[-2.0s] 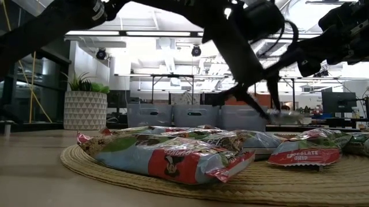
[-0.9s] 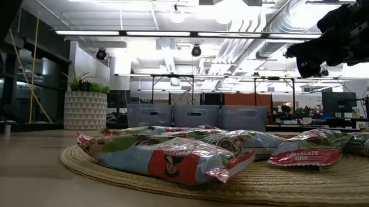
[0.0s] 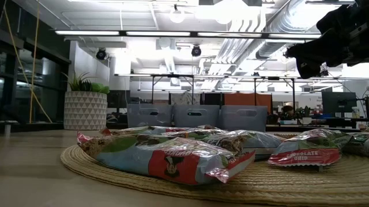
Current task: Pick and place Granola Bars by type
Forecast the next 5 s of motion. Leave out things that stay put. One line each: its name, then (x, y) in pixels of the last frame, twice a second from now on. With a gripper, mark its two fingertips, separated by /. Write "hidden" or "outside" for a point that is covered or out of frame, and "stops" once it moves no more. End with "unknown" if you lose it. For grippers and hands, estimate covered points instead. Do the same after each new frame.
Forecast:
green-wrapped granola bar: hidden hidden (164, 20) (158, 78) (145, 101) (148, 114) (149, 113) (149, 124) stops
robot's left gripper: outside outside (161, 22)/(165, 20) (157, 80)/(162, 78) (144, 101)/(148, 99) (148, 113)/(153, 111) (152, 111)/(156, 109) (150, 112)/(159, 107) (159, 80)/(167, 72) (151, 36)/(157, 26) (161, 10)/outside

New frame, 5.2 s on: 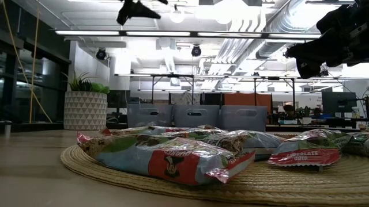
robot's left gripper: (160, 17)/(167, 3) (136, 48)/(143, 33) (110, 55)/(113, 40) (98, 55)/(99, 40) (96, 63)/(98, 48) stops
robot's right gripper: (288, 52)/(288, 52) (288, 52)/(288, 52) (288, 40)/(287, 40) outside (232, 13)/(232, 13) (201, 54)/(201, 54) (207, 93)/(210, 95) (194, 109)/(211, 113) (193, 130)/(213, 134) (195, 137)/(211, 139) (197, 138)/(208, 139)

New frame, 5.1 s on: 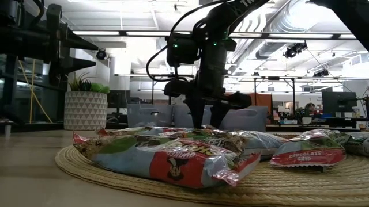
red and blue granola bar: (206, 130) (201, 129) (200, 129) (188, 126) (171, 123) (166, 129) stops
robot's right gripper: (197, 137)/(208, 139) (191, 133)/(203, 135) (191, 133)/(202, 135) (182, 130)/(190, 132) (155, 93)/(161, 97) (156, 89)/(161, 93) (151, 90)/(162, 96) (145, 122)/(159, 125) (146, 134)/(159, 135) (152, 136)/(160, 136) (150, 135)/(154, 136)

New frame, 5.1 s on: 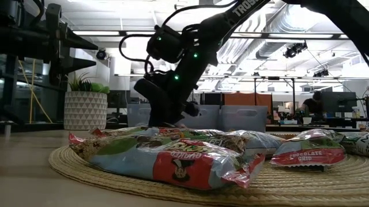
red and blue granola bar: (163, 128) (138, 79) (140, 39) (177, 58) (186, 94) (187, 109) (188, 116) (188, 121) (188, 125) stops
robot's right gripper: (146, 133)/(150, 134) (115, 82)/(119, 85) (122, 27)/(126, 31) (176, 59)/(180, 60) (180, 99)/(184, 99) (185, 109)/(190, 109) (183, 112)/(187, 112) (180, 123)/(185, 124) (177, 123)/(187, 124) (173, 80)/(183, 83) (148, 31)/(150, 43)

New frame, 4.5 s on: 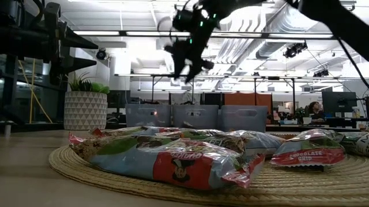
red and blue granola bar: (140, 135) (140, 135) (140, 135) (140, 135) (140, 135) (140, 135) (142, 135) (142, 134) (140, 111) (137, 73) (144, 58)
robot's right gripper: (173, 80)/(183, 83) (148, 31)/(150, 43) (165, 86)/(158, 90) (158, 108)/(148, 106) (138, 104)/(129, 101) (134, 127)/(125, 122) (133, 140)/(125, 135) (135, 144)/(128, 140) (132, 144)/(129, 142) (118, 95)/(118, 96) (131, 25)/(135, 28)

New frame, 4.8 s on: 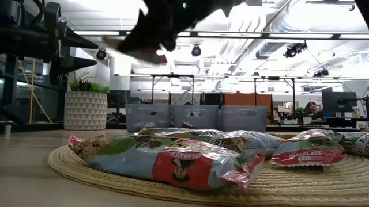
red and blue granola bar: (135, 50) (156, 70) (176, 89) (192, 106) (193, 112) (194, 121) (194, 125) stops
robot's right gripper: (119, 47)/(122, 49) (160, 33)/(164, 35) (194, 77)/(198, 79) (183, 107)/(187, 109) (187, 111)/(191, 112) (186, 112)/(193, 114) (168, 85)/(175, 91) (164, 18)/(169, 29) outside outside (331, 54)/(273, 62)

